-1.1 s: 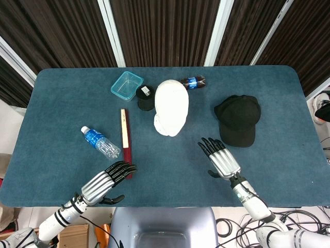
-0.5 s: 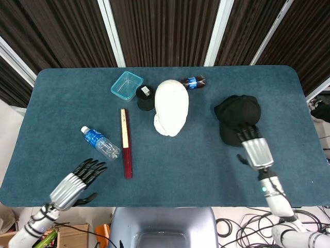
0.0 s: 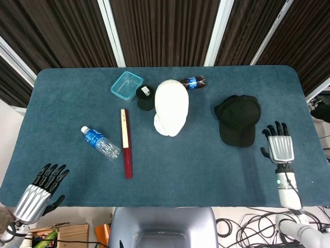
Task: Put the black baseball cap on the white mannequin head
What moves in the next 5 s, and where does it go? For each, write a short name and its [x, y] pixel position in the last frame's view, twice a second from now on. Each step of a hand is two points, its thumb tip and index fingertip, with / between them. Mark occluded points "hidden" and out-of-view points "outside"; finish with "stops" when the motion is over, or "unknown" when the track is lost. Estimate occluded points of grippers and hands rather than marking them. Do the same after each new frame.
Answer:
black baseball cap: [238, 120] [238, 120] [238, 119] [237, 115] [240, 109] [250, 102] [245, 85] [203, 70] [174, 79] [173, 94] [173, 102]
left robot hand: [64, 196]/[69, 171] [62, 197]/[65, 172] [62, 197]/[65, 171] [61, 196]/[65, 171] [60, 197]/[63, 171] [60, 197]/[63, 172] [58, 197]/[61, 172] [55, 197]/[58, 171] [54, 198]/[56, 171] [56, 197]/[59, 171] [58, 197]/[61, 171]
right robot hand: [261, 148]/[263, 131] [244, 151]/[245, 134] [240, 149]/[242, 132] [238, 142]/[240, 126] [243, 133]/[246, 119] [258, 118]/[261, 104] [259, 100]/[264, 81] [213, 91]/[214, 74] [178, 103]/[176, 91] [176, 118]/[173, 110] [179, 127]/[175, 118]

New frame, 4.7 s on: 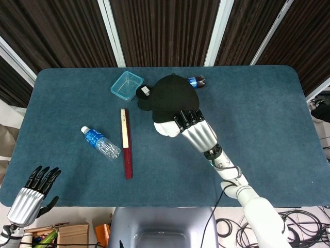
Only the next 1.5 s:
black baseball cap: [174, 99] [171, 105] [173, 110] [175, 112]
left robot hand: [58, 197]/[61, 171] [58, 196]/[62, 170] [58, 197]/[61, 170] [53, 194]/[51, 167]
right robot hand: [178, 123]/[175, 117] [179, 129]/[174, 119] [191, 133]/[185, 119] [239, 149]/[241, 128]

